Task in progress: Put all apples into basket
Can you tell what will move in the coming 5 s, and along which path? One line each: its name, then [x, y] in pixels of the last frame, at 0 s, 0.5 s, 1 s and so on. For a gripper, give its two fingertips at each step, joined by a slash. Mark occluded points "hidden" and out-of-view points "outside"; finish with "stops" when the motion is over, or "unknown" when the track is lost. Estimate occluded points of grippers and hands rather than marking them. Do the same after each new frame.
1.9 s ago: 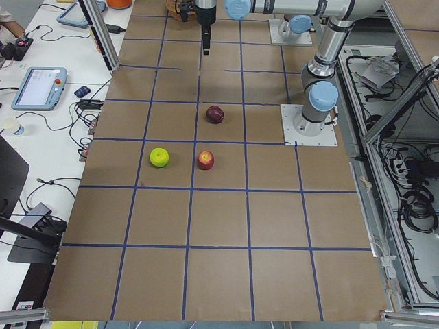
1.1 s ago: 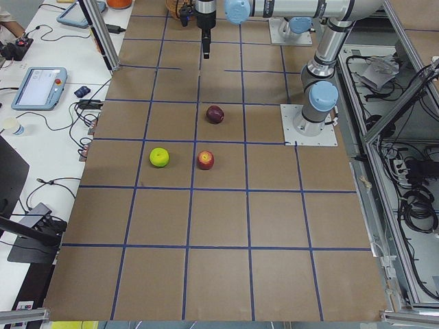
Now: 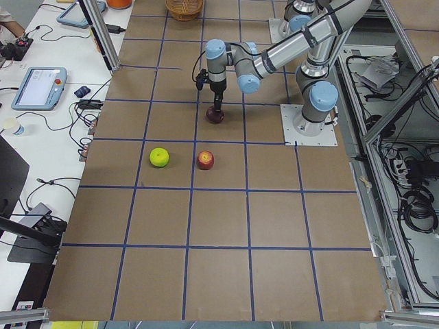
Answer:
dark red apple: [215, 114] [215, 114] [212, 107] [203, 87] [199, 74] [200, 70] [201, 66] stops
robot's left gripper: [219, 113]/[221, 100] [215, 119]/[217, 107] [212, 120]/[213, 109] [203, 101]/[201, 89] [199, 74]/[196, 62] [201, 71]/[199, 60] [195, 67]/[191, 54] [188, 80]/[186, 66] [191, 116]/[192, 102] [197, 155]/[202, 138] [205, 166]/[209, 150]
robot's right gripper: outside outside outside [218, 0]/outside [212, 3]/outside [211, 7]/outside [208, 12]/[210, 3] [203, 23]/[207, 14] [196, 45]/[201, 36] [195, 61]/[200, 52] [197, 68]/[202, 59]

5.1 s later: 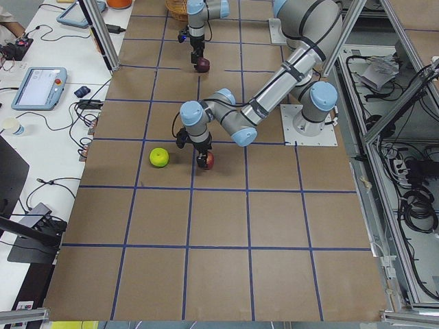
dark red apple: [202, 65] [201, 57] [201, 49] hidden hidden hidden hidden hidden [186, 1] hidden hidden
red-yellow apple: [205, 160] [202, 156] [200, 149] [199, 114] [198, 80] [199, 66] stops
robot's left gripper: [206, 166]/[210, 150] [205, 168]/[209, 152] [199, 157]/[203, 144] [191, 115]/[195, 104] [194, 80]/[194, 69] [204, 71]/[204, 61] [200, 71]/[199, 58] [181, 76]/[179, 62] [170, 112]/[169, 97] [150, 142]/[155, 127] [148, 164]/[155, 148]
robot's right gripper: [197, 69]/[202, 60] [198, 69]/[202, 61] [197, 54]/[200, 46] [193, 13]/[197, 5] outside outside outside outside outside outside [195, 28]/[198, 19]

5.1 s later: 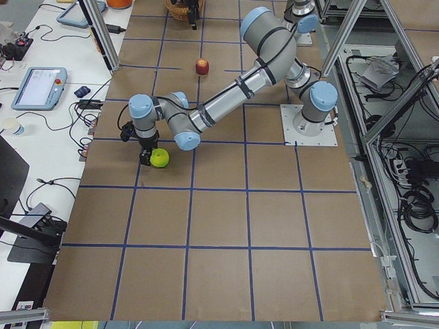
green apple: [159, 157] [160, 157] [161, 156] [164, 134] [168, 113] [177, 87] [193, 61] [200, 62] stops
robot's left gripper: [149, 165]/[156, 149] [152, 167]/[158, 151] [157, 167]/[162, 151] [158, 167]/[163, 152] [161, 135]/[165, 121] [174, 94]/[174, 82] [195, 68]/[194, 58] [200, 68]/[199, 58] [195, 56]/[195, 45] [198, 39]/[197, 27] [206, 40]/[207, 27]
robot's right gripper: [196, 32]/[199, 22] [204, 56]/[205, 45] [205, 65]/[206, 55] [203, 70]/[204, 60] [202, 72]/[204, 63] [198, 52]/[200, 44] [197, 11]/[198, 4] outside [187, 2]/outside [186, 7]/outside [185, 5]/outside

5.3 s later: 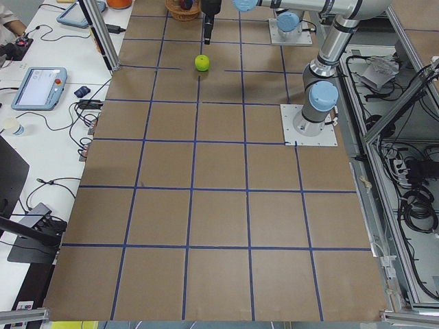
green apple: [202, 63] [202, 63] [202, 63] [202, 63] [202, 63] [202, 63] [202, 63] [200, 60] [193, 39] hidden hidden
robot's right gripper: [186, 3]/outside [188, 1]/outside [187, 9]/[188, 2] [188, 36]/[191, 27] [195, 57]/[199, 48] [198, 64]/[202, 54] [199, 67]/[203, 57] [198, 69]/[202, 60] [191, 55]/[194, 47] [184, 19]/[187, 11] [184, 4]/outside

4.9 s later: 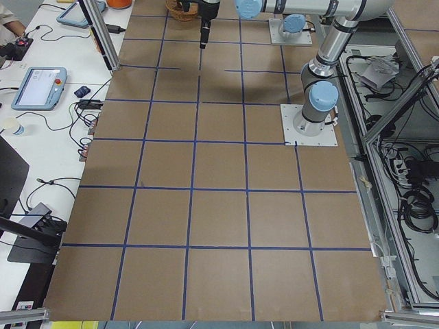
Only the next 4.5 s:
robot's right gripper: [184, 4]/outside [183, 4]/outside [184, 9]/[185, 1] [188, 9]/[189, 1] outside outside outside outside outside outside

